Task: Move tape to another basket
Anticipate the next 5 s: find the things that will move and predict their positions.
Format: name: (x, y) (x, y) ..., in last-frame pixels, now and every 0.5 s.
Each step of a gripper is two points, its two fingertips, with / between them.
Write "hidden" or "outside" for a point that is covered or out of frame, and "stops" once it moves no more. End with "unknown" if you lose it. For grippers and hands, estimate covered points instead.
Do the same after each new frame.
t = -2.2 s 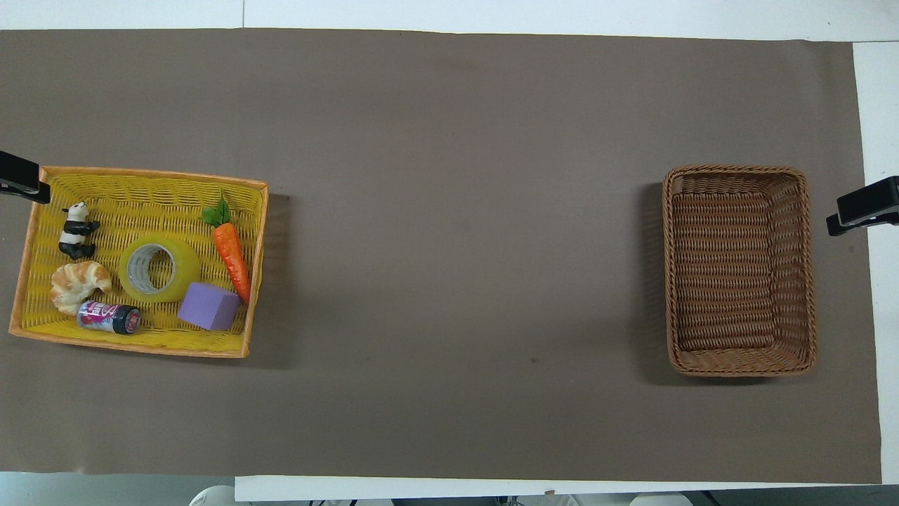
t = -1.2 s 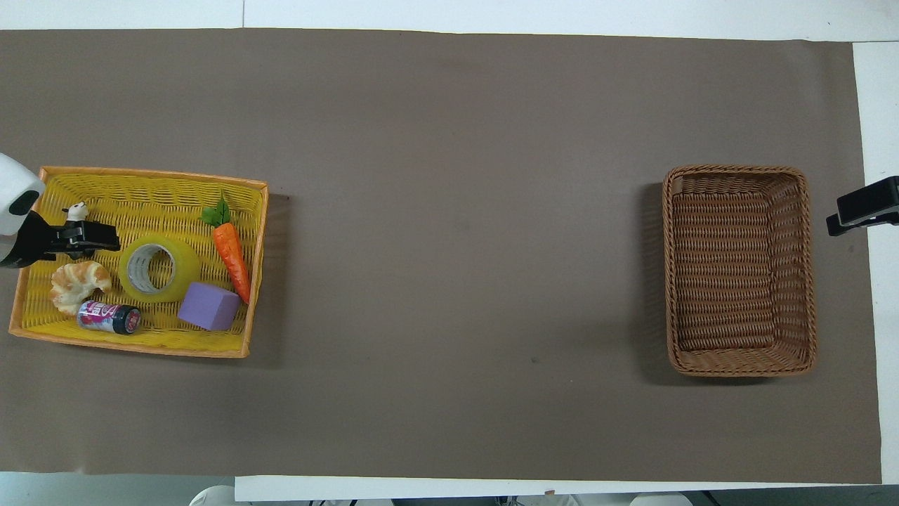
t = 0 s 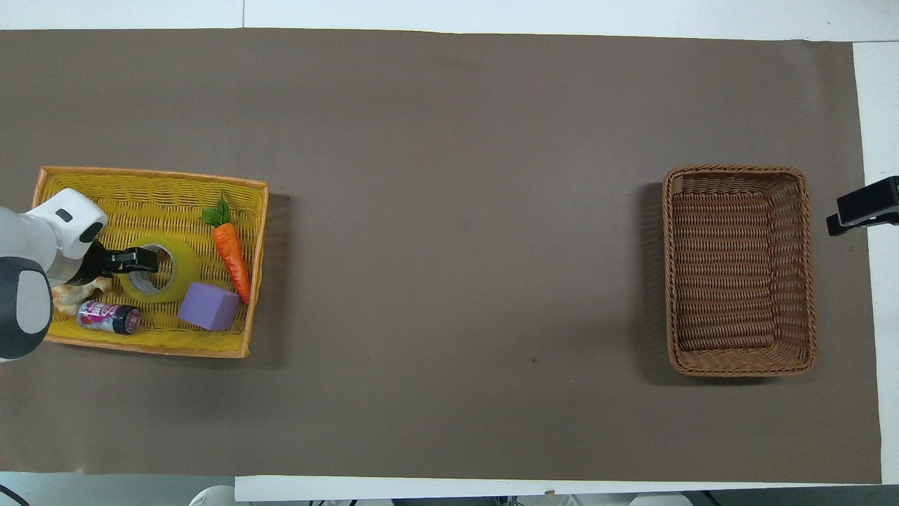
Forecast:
yellow tape roll: (159, 267) (159, 267) (160, 267) (152, 247) (215, 208) (291, 197) (347, 204) (370, 218) (365, 221) (360, 222) (358, 221)
robot's left gripper: (149, 261)/(106, 267) (159, 262)/(117, 268) (160, 264)/(131, 267) (144, 260)/(132, 261) (167, 194)/(151, 196) (311, 218)/(296, 221) (324, 208)/(310, 210) (348, 222)/(333, 224) (341, 226)/(327, 228) stops
robot's right gripper: outside/(834, 226) outside/(834, 226) outside/(834, 226) outside/(834, 226) outside/(834, 226) outside/(830, 233) (726, 237)/(691, 234) (536, 202)/(504, 190) (460, 203)/(427, 184) (422, 212)/(391, 188) (415, 221)/(384, 198)

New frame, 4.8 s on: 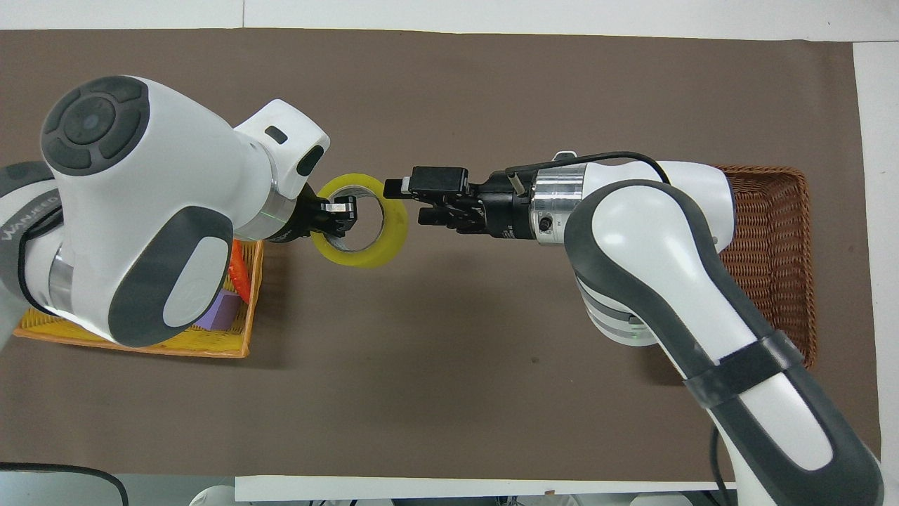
yellow tape roll: (358, 221) (358, 221) (358, 221) (358, 221) (361, 219) (422, 204) (579, 205) (723, 240) (727, 268) stops
robot's left gripper: (336, 224)/(321, 226) (336, 224)/(321, 226) (336, 224)/(321, 226) (336, 224)/(321, 227) (341, 220)/(313, 224) (224, 172)/(155, 192) outside outside (2, 174)/outside (47, 174)/outside (49, 178)/outside
robot's right gripper: (419, 215)/(387, 190) (414, 222)/(384, 199) (404, 227)/(375, 209) (395, 224)/(376, 213) (397, 224)/(378, 213) (426, 216)/(409, 205) (607, 208)/(600, 200) (772, 255)/(775, 254) (743, 269)/(744, 271) (744, 274)/(743, 277) (775, 247)/(762, 261)

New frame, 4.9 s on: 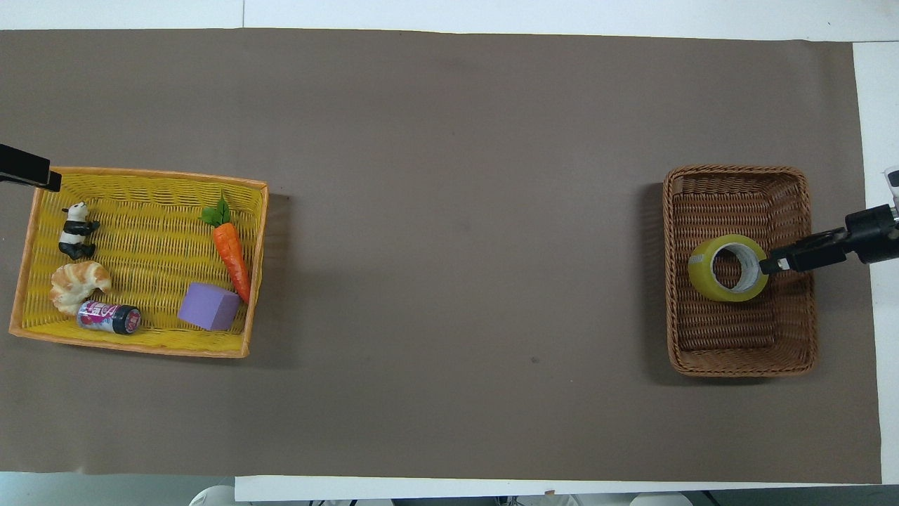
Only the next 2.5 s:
robot's left gripper: (46, 178)/outside (72, 178)/outside (82, 183)/(8, 174) (64, 183)/outside stops
robot's right gripper: (770, 252)/(760, 264) (819, 219)/(781, 236) (886, 202)/(816, 212) outside/(845, 214) stops

